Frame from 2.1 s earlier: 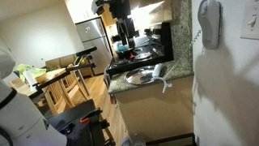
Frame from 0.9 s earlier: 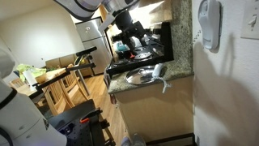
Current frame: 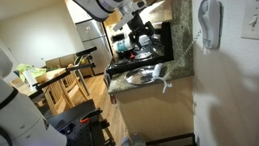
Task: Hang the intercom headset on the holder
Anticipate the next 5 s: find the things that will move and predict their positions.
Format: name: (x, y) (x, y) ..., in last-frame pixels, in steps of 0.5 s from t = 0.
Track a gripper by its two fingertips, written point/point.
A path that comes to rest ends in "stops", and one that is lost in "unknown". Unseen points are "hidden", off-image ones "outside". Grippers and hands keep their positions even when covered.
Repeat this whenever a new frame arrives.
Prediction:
gripper: (153, 43)/(141, 48) (154, 44)/(142, 50) (153, 48)/(140, 55) (154, 50)/(142, 57) (159, 50)/(147, 57) (157, 55)/(144, 59) (157, 59)/(145, 62) (157, 60)/(145, 63) (159, 64)/(147, 68) (160, 64)/(148, 67) (161, 65)/(150, 68)

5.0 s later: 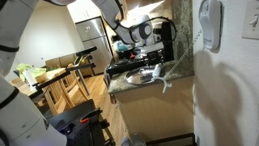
white intercom handset: (158, 71) (158, 71) (158, 71) (158, 71) (158, 71) (158, 70) (159, 70) (159, 69) (157, 66) (155, 63) (154, 62)
gripper: (161, 65)/(150, 68) (161, 66)/(150, 69) (160, 66)/(149, 69) (161, 67)/(150, 70) (165, 66)/(154, 69) (165, 68)/(154, 71) (164, 70)/(156, 72) (164, 69)/(157, 71) (161, 64)/(155, 66) (159, 62)/(152, 64) (158, 62)/(152, 64)

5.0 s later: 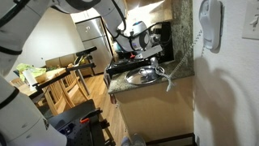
white intercom handset: (154, 62) (154, 63) (153, 60) (154, 60) (153, 61) (149, 63) (143, 62) (138, 57) (136, 46) (140, 34) (147, 27)
gripper: (158, 62)/(152, 64) (158, 63)/(152, 66) (157, 59)/(152, 63) (158, 59)/(152, 62) (158, 59)/(152, 63) (154, 62)/(148, 66) (148, 61)/(142, 65) (144, 57)/(138, 62) (141, 41)/(135, 47) (146, 29)/(139, 35) (153, 21)/(146, 27)

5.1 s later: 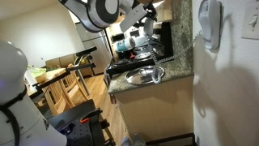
white intercom handset: (149, 26) (152, 26) (153, 26) (154, 24) (156, 13) (161, 6) (168, 10) (171, 11) (173, 11) (171, 6) (171, 11)
gripper: (156, 20)/(148, 26) (161, 20)/(153, 26) (161, 21)/(153, 27) (161, 21)/(153, 27) (166, 5)/(157, 11) outside/(161, 2) (179, 11)/(171, 11) (181, 22)/(174, 21) (181, 12)/(174, 12) (179, 3)/(172, 4) (179, 12)/(174, 12)

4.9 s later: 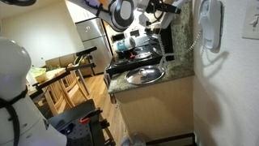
white intercom handset: (172, 11) (169, 16) (166, 21) (165, 27) (171, 34) (176, 39) (175, 40) (175, 41) (174, 42) (172, 42) (163, 36)
gripper: (180, 11)/(174, 11) (173, 20)/(168, 17) (166, 28)/(163, 24) (166, 31)/(163, 26) (169, 36)/(167, 31) (174, 48)/(176, 42) (175, 49)/(176, 43) (175, 48)/(175, 43) (175, 49)/(174, 46) (175, 51)/(174, 48) (166, 41)/(163, 38)

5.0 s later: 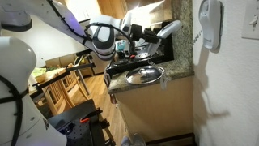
white intercom handset: (163, 36) (145, 23) (137, 14) (136, 11) (136, 11) (136, 11) (138, 13) (144, 17) (147, 20) (148, 20) (151, 24)
gripper: (166, 41)/(163, 38) (148, 26)/(145, 24) (140, 17)/(136, 14) (139, 15)/(135, 12) (139, 15)/(135, 12) (139, 15)/(135, 12) (140, 16)/(137, 13) (146, 21)/(144, 17) (149, 25)/(147, 21) (150, 24)/(147, 19) (154, 29)/(152, 25)

